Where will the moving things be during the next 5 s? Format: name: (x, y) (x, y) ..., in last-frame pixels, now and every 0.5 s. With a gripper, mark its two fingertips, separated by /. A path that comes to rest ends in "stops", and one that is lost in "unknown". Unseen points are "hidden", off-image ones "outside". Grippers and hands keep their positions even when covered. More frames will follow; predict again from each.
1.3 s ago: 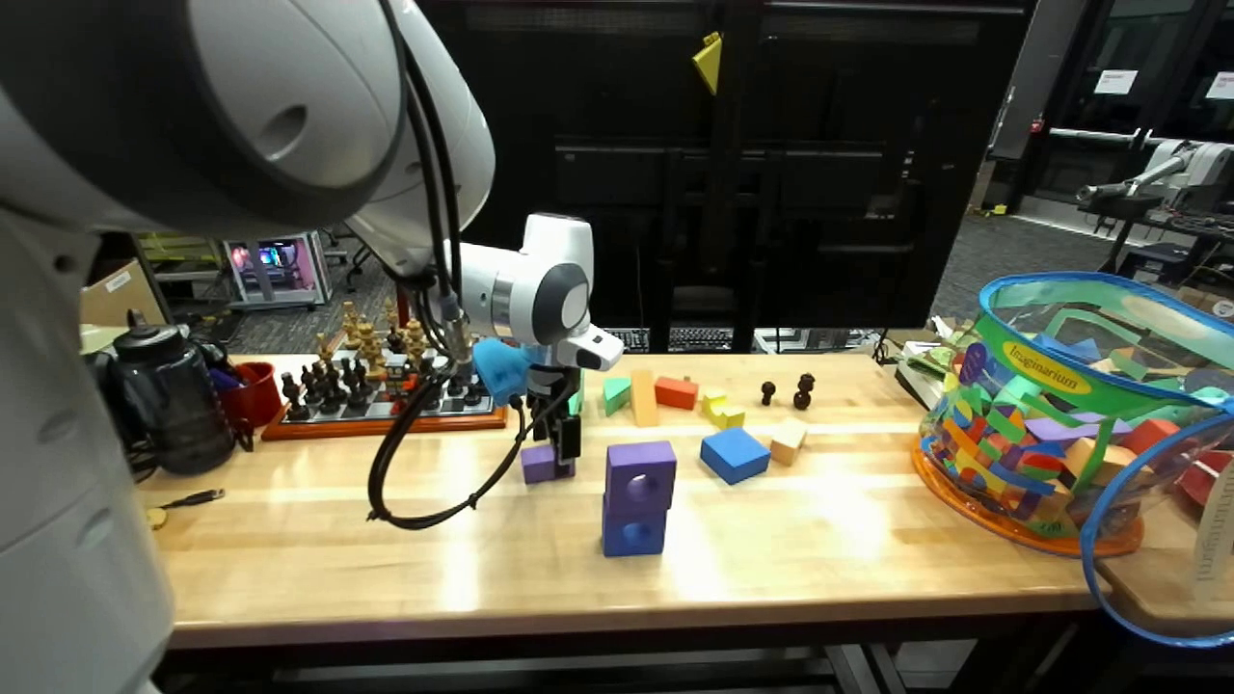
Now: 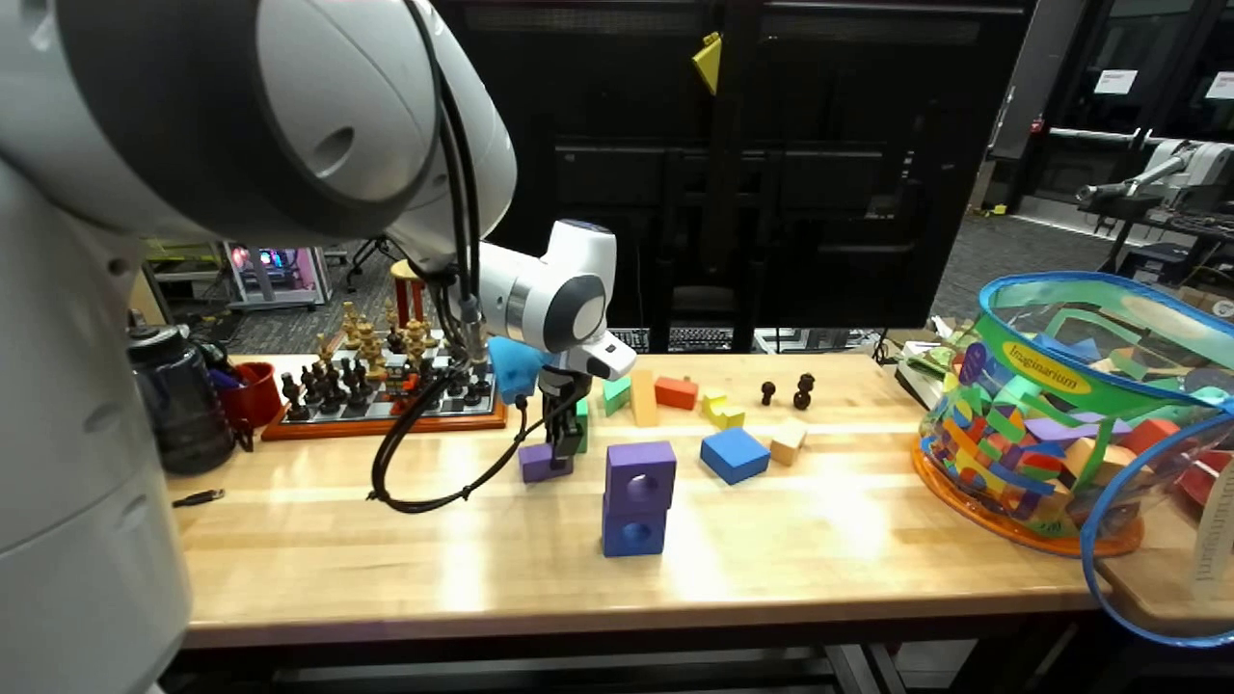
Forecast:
purple rectangular block: (546, 461) (531, 443) (529, 412) (540, 385) (560, 388) (584, 403) (605, 411) (620, 421) (627, 428) (632, 433) (634, 439)
gripper: (558, 467)/(552, 451) (543, 457)/(537, 441) (541, 422)/(535, 404) (555, 395)/(550, 375) (575, 402)/(571, 381) (602, 417)/(599, 395) (621, 425)/(618, 403) (632, 436)/(629, 415) (646, 446)/(642, 425) stops

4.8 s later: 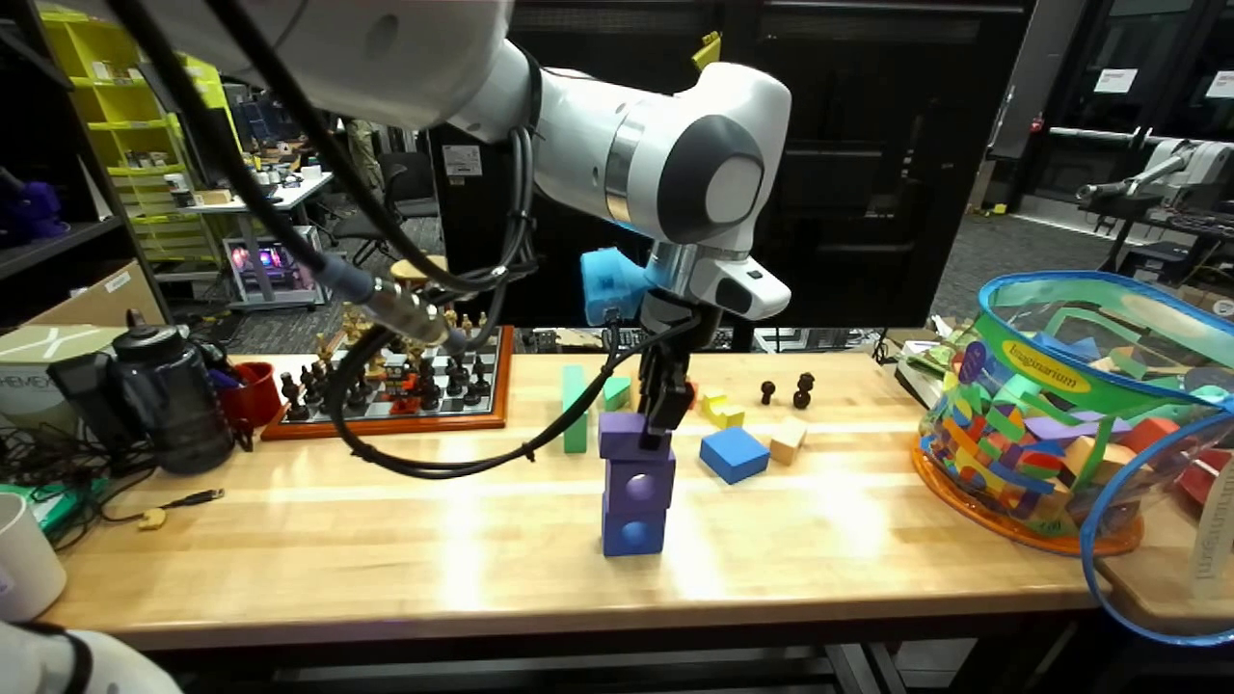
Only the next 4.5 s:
gripper: (648, 449)/(643, 429) (653, 452)/(644, 420) (653, 449)/(641, 405) (618, 431)/(602, 390) (573, 433)/(552, 396) (538, 463)/(514, 428) (517, 494)/(489, 460) (515, 511)/(476, 483) (535, 516)/(486, 505) (532, 518)/(483, 509)

